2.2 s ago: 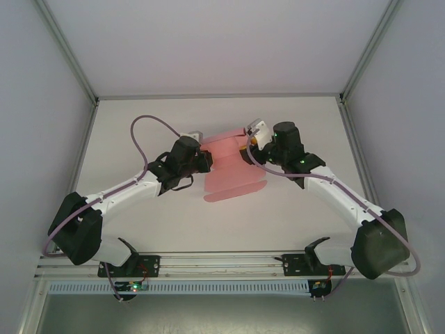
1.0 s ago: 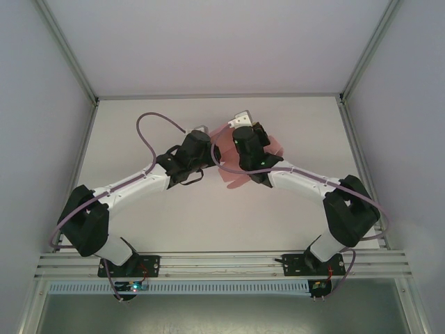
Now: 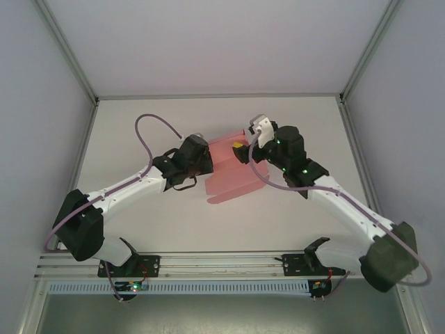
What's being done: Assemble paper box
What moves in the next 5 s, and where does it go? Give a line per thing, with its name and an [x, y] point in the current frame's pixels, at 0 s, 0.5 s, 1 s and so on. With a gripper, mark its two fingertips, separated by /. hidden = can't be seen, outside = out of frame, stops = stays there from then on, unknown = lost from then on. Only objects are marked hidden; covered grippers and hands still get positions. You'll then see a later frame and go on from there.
pink paper box: [234, 165] [216, 179] [208, 184] [210, 184] [214, 184] [218, 184] [222, 172] [226, 158] [230, 147] [233, 146] [233, 145]
robot's left gripper: [208, 161]/[210, 161] [210, 157]/[211, 158] [209, 164]/[210, 165] [218, 161]/[218, 174] [227, 157]/[227, 168] [224, 165]/[224, 167] [223, 147]/[223, 147] [209, 123]/[210, 123] [206, 129]/[206, 129] [208, 130]/[209, 130] [208, 130]/[213, 130]
robot's right gripper: [236, 141]/[258, 125] [269, 148]/[294, 143] [281, 167]/[306, 164] [280, 169]/[305, 167] [279, 171]/[304, 168] [280, 172]/[305, 170] [280, 171]/[303, 173] [255, 152]/[276, 153] [249, 140]/[269, 139] [249, 130]/[258, 129] [255, 130]/[255, 129]

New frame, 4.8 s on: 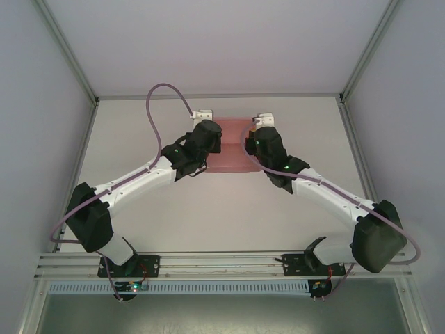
pink paper box: [234, 145] [233, 145] [229, 147] [226, 149] [227, 150] [229, 152] [232, 154] [234, 153] [232, 153] stops
robot's left gripper: [209, 131]/[210, 131] [208, 129]/[215, 129] [209, 130]/[214, 130] [205, 128]/[209, 127] [207, 130]/[211, 130] [201, 133]/[213, 133] [199, 137]/[225, 140] [202, 137]/[215, 138] [211, 136]/[212, 137] [207, 130]/[208, 130] [206, 133]/[216, 134]
robot's right gripper: [254, 129]/[254, 129] [258, 128]/[259, 128] [257, 127]/[257, 127] [255, 132]/[256, 132] [255, 136]/[255, 135] [258, 136]/[258, 136] [262, 139]/[262, 139] [260, 139]/[260, 139] [254, 140]/[254, 140] [252, 140]/[252, 140] [258, 139]/[259, 139]

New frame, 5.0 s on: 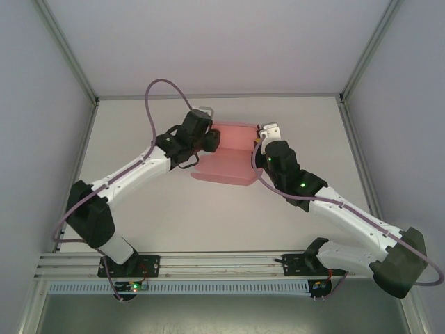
pink paper box: [229, 153] [232, 154] [234, 175] [228, 180] [227, 181] [227, 181] [225, 182] [218, 184] [218, 184] [210, 184] [215, 184]
robot's left gripper: [206, 133]/[216, 134] [202, 132]/[227, 137] [180, 134]/[206, 136] [175, 139]/[201, 141] [158, 167]/[184, 167] [185, 188]/[194, 187] [200, 161]/[208, 160] [203, 142]/[219, 141] [164, 148]/[187, 147] [177, 160]/[196, 164] [179, 157]/[198, 168]
robot's right gripper: [258, 139]/[259, 139] [259, 139]/[259, 139] [256, 172]/[257, 172] [244, 177]/[254, 179] [256, 157]/[280, 157] [254, 156]/[264, 155] [244, 186]/[250, 185] [248, 181]/[264, 177] [226, 161]/[230, 136] [227, 161]/[226, 157] [234, 163]/[234, 163]

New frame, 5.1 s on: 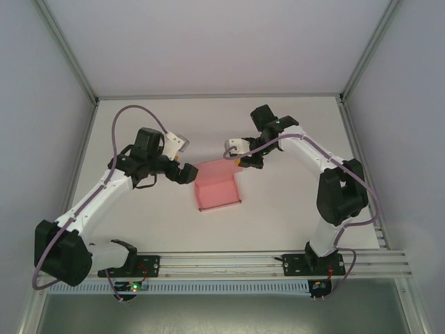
pink paper box: [217, 184] [218, 181] [214, 162] [214, 154] [214, 157] [213, 166] [206, 175] stops
robot's left gripper: [178, 158]/[197, 170] [191, 169]/[194, 171] [191, 153]/[192, 153] [194, 141]/[194, 141] [197, 149]/[197, 149] [193, 160]/[198, 160] [170, 157]/[193, 150] [172, 179]/[191, 170] [183, 181]/[192, 175] [184, 181]/[193, 175] [179, 181]/[194, 174]
robot's right gripper: [237, 163]/[236, 162] [238, 161]/[238, 161] [234, 142]/[235, 142] [229, 136]/[229, 136] [231, 146]/[231, 146] [231, 157]/[231, 157] [226, 166]/[227, 166] [225, 171]/[225, 171] [220, 187]/[230, 180] [233, 196]/[253, 180] [226, 163]/[249, 159]

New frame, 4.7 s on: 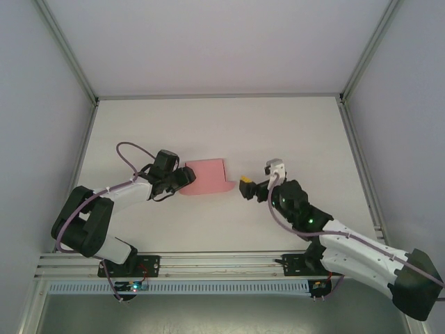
pink paper box: [206, 177] [207, 175] [206, 176] [208, 176] [210, 176] [209, 175] [209, 175] [208, 174] [212, 166] [230, 155] [242, 156]
robot's left gripper: [184, 181]/[193, 175] [177, 175]/[194, 167] [186, 177]/[195, 173] [192, 174]/[195, 173] [191, 175]/[192, 174] [190, 175]/[191, 174] [190, 175]/[190, 175] [189, 175]/[190, 175] [185, 165]/[191, 161] [212, 146]/[225, 171] [224, 150]/[230, 173]
robot's right gripper: [242, 177]/[264, 168] [222, 164]/[244, 161] [216, 171]/[235, 167] [224, 173]/[242, 173] [219, 172]/[234, 175] [215, 170]/[229, 175] [219, 168]/[234, 173] [214, 169]/[226, 174] [218, 163]/[223, 166] [242, 149]/[246, 154] [251, 152]/[254, 160]

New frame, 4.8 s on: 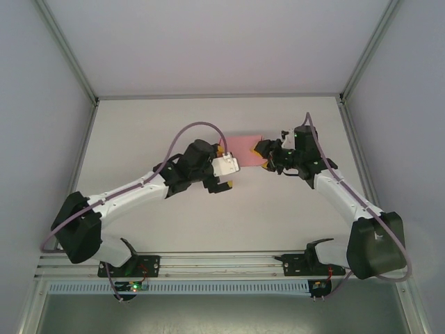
pink paper box: [243, 151] [240, 163] [237, 175] [232, 191] [230, 195] [229, 194] [229, 194] [229, 192] [230, 188] [230, 187] [236, 183]
robot's left gripper: [223, 152]/[231, 179] [224, 150]/[227, 164] [226, 154]/[228, 164] [216, 187]/[216, 196] [216, 190]/[216, 199] [216, 189]/[216, 198] [216, 189]/[216, 198] [216, 188]/[217, 197] [217, 185]/[219, 194] [218, 183]/[220, 192] [219, 169]/[227, 191]
robot's right gripper: [251, 149]/[255, 156] [251, 152]/[253, 160] [257, 139]/[265, 155] [268, 150]/[286, 146] [248, 181]/[259, 174] [248, 183]/[252, 180] [251, 183]/[255, 181] [251, 181]/[251, 181] [250, 176]/[251, 176] stops

